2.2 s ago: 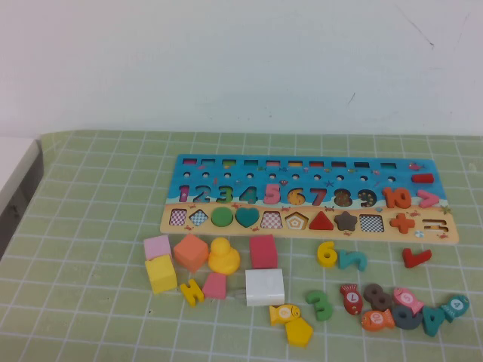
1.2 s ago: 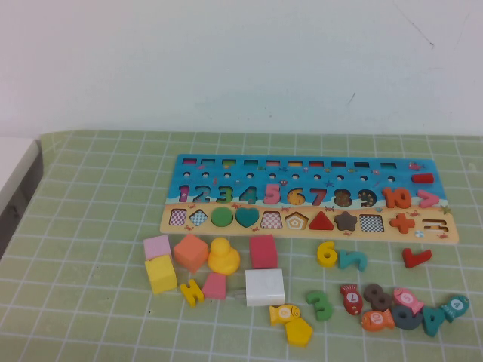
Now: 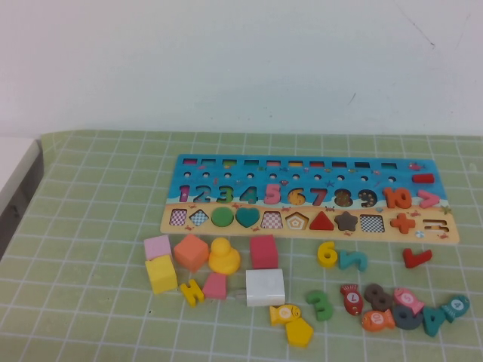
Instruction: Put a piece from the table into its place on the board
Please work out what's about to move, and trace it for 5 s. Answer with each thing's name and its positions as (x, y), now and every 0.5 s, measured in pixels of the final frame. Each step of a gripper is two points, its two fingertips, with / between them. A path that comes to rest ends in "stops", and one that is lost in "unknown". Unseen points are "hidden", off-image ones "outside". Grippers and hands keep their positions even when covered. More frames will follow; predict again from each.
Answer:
robot's right gripper: outside outside (471, 232)/(476, 233) (332, 241)/(357, 239) (311, 242)/(336, 239) (313, 254)/(336, 251) (313, 246)/(333, 243) (315, 250)/(335, 247) (310, 246)/(330, 244) (314, 253)/(334, 251) (314, 259)/(334, 256)

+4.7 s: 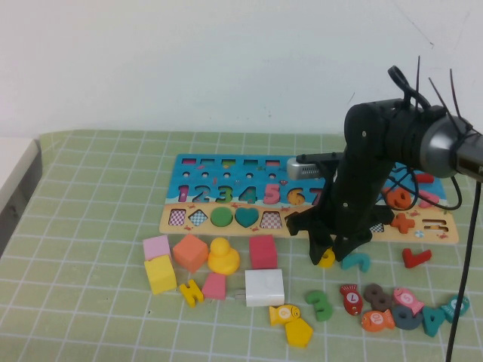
yellow number 6 piece: (326, 255) (325, 256) (325, 256) (310, 223) (295, 191) (295, 193) (295, 196) (300, 188) (298, 195) stops
robot's right gripper: (315, 257)/(335, 254) (314, 260)/(334, 257) (314, 260)/(334, 257) (306, 236)/(324, 233) (284, 189)/(300, 186) (285, 197)/(301, 195) (286, 197)/(302, 195) (291, 187)/(307, 186) (289, 196)/(305, 195) (287, 197)/(309, 195) (303, 136)/(307, 135)

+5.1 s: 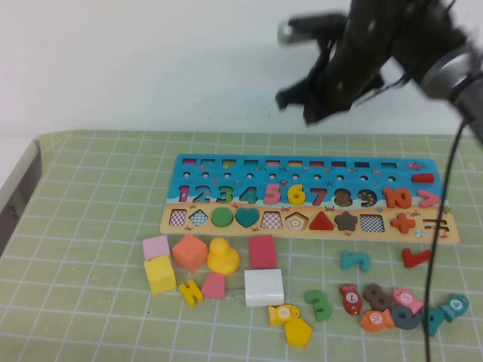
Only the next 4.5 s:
robot's right gripper: (307, 117)/(309, 117) outside (462, 79)/(462, 79) outside outside outside outside outside outside outside

